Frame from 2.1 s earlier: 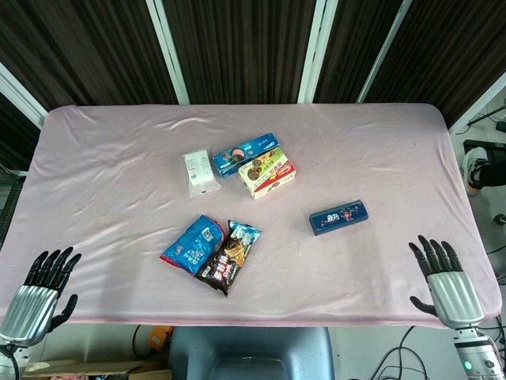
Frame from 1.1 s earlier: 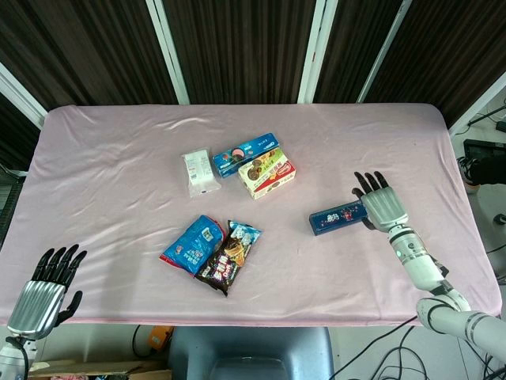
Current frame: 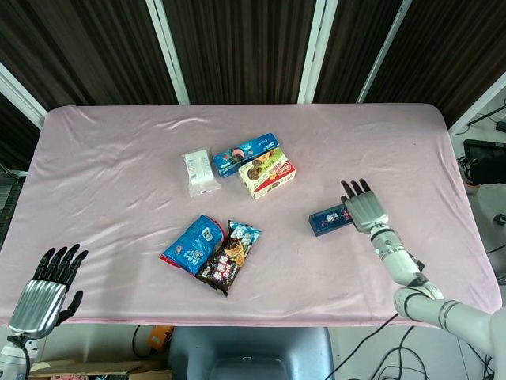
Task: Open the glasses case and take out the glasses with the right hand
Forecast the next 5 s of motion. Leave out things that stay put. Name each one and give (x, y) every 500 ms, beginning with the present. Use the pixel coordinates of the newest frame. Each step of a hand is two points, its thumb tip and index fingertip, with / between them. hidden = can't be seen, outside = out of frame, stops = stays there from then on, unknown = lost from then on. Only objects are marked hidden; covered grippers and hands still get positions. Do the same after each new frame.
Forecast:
dark blue glasses case: (338, 217) (337, 216) (334, 218) (333, 217) (333, 215) (333, 215) (325, 227) (312, 246) (327, 258) (340, 253) (345, 248)
wire-frame glasses: hidden hidden (331, 226) (331, 226) (331, 226) (331, 226) (329, 233) (324, 245) (334, 247) (339, 239) (339, 235)
right robot hand: (353, 220)/(343, 199) (352, 218)/(342, 199) (349, 210)/(339, 192) (344, 193)/(336, 173) (336, 215)/(325, 187) (326, 244)/(314, 213) (330, 266)/(316, 238) (344, 294)/(325, 267) (371, 288)/(354, 261) (372, 264)/(357, 238) (356, 246)/(346, 222)

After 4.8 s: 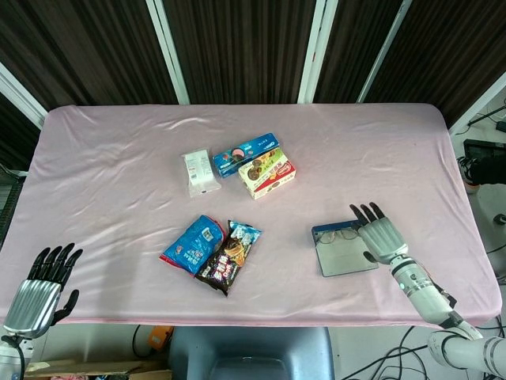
dark blue glasses case: (345, 248) (345, 248) (345, 248) (345, 248) (345, 248) (342, 244) (338, 236) (338, 239) (361, 220) (373, 215) (374, 215)
wire-frame glasses: (339, 235) (339, 235) (339, 235) (339, 235) (339, 236) (336, 231) (333, 229) (339, 257) (343, 269) stops
right robot hand: (364, 253)/(353, 227) (344, 234)/(336, 215) (341, 230)/(334, 216) (341, 232)/(335, 219) (340, 231)/(335, 220) (336, 225)/(332, 216) (331, 220)/(327, 210) (329, 229)/(325, 219) (352, 209)/(349, 198) (368, 207)/(364, 192) (356, 246)/(346, 228)

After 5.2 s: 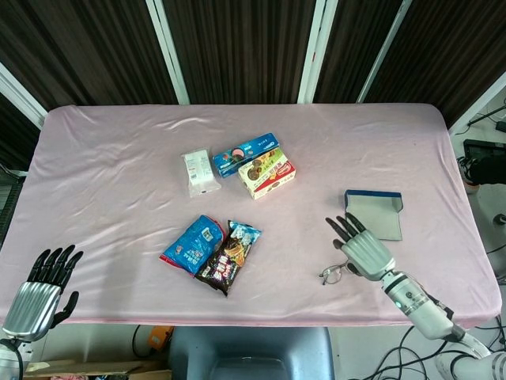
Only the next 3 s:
wire-frame glasses: (343, 270) (343, 270) (343, 270) (333, 260) (301, 239) (281, 235) (279, 236)
right robot hand: (348, 265)/(336, 246) (345, 273)/(332, 255) (342, 271)/(333, 258) (331, 260)/(324, 250) (300, 240)/(294, 229) (284, 236)/(270, 210) (347, 255)/(338, 214)

